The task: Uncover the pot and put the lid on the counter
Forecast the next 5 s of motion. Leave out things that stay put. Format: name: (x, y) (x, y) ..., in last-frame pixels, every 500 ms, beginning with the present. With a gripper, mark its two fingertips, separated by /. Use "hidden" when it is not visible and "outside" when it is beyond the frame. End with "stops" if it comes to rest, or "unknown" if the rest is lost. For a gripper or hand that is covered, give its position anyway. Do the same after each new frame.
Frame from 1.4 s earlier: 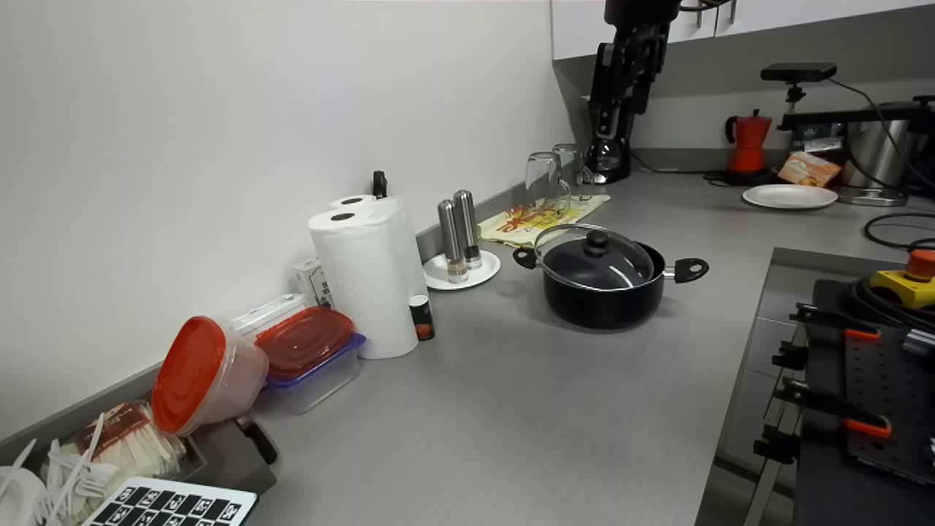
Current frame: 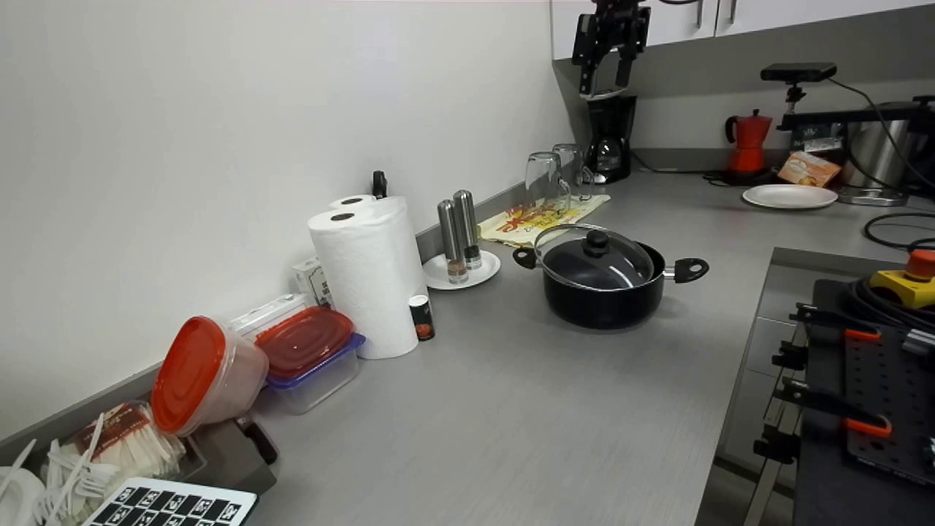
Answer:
glass pot lid with black knob: (595, 257) (595, 257) (595, 257) (595, 257) (595, 257) (595, 257) (592, 255) (588, 251) (583, 247) (566, 218) (526, 204)
gripper: (619, 87)/(586, 99) (609, 152)/(577, 159) (612, 201)/(580, 209) (627, 213)/(594, 221) (622, 229)/(587, 237) (615, 226)/(580, 232) (613, 235)/(578, 241) (605, 242)/(586, 245) (603, 240)/(583, 243) (582, 200)/(564, 204) (539, 172)/(523, 181)

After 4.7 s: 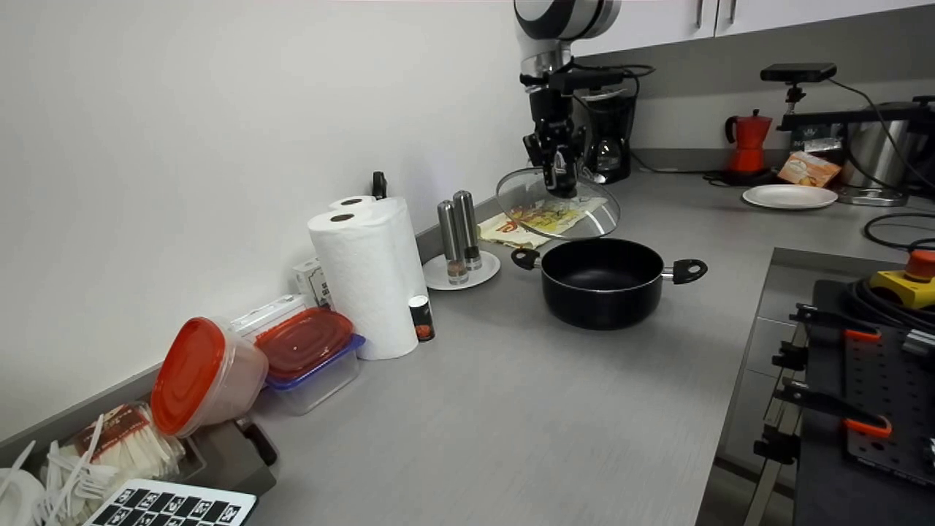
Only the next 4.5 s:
glass pot lid with black knob: (558, 203) (512, 209) (495, 272) (491, 321) (488, 345) (492, 380) (483, 396) (483, 404) stops
gripper: (572, 184)/(555, 189) (519, 177)/(505, 188) (497, 239)/(490, 255) (493, 291)/(490, 308) (486, 311)/(482, 329) (490, 347)/(487, 368) (481, 360)/(474, 381) (485, 370)/(477, 392) stops

